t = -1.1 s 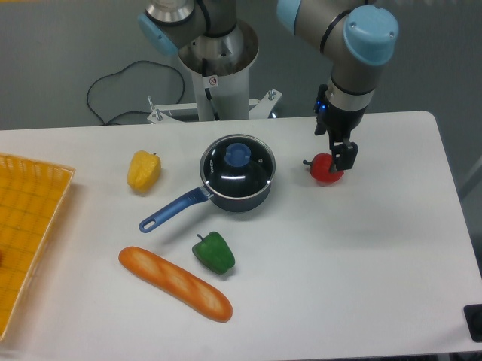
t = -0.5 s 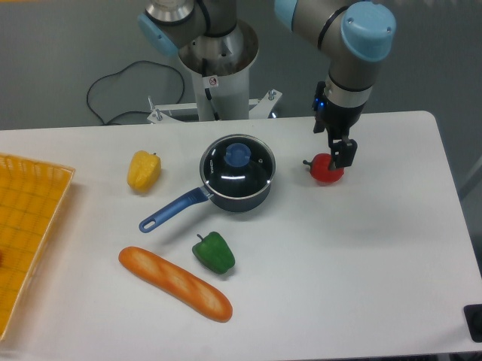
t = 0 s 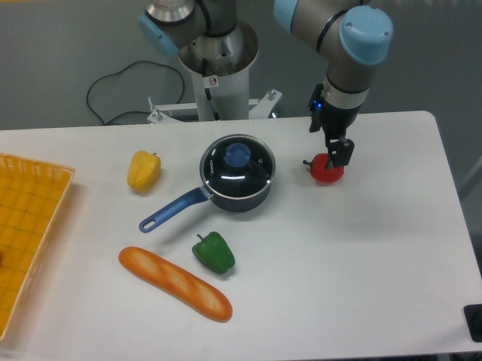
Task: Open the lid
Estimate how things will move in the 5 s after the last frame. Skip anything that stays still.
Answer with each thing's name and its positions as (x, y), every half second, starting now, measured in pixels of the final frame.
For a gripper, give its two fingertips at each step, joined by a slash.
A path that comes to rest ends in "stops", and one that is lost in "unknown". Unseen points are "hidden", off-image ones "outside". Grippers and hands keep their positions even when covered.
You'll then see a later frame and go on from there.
gripper: (328, 166)/(314, 132) (325, 166)/(305, 134) (310, 174)/(291, 141) (287, 181)/(279, 145) (258, 187)/(255, 152) (253, 179)/(250, 144) (244, 166)/(244, 132) (241, 170)/(242, 138) (240, 174)/(241, 141) (238, 175)/(239, 142) (239, 177)/(240, 147)

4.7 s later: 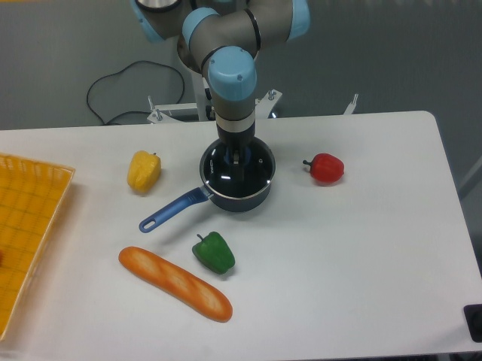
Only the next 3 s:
glass lid with blue knob: (237, 166) (238, 168) (239, 168) (239, 168) (248, 169) (268, 173) (288, 188)
gripper: (238, 176)/(239, 144) (240, 177)/(240, 148) (239, 174)/(240, 150) (242, 173)/(242, 152) (243, 168)/(243, 146) (271, 171)/(268, 149) (296, 194)/(290, 170)

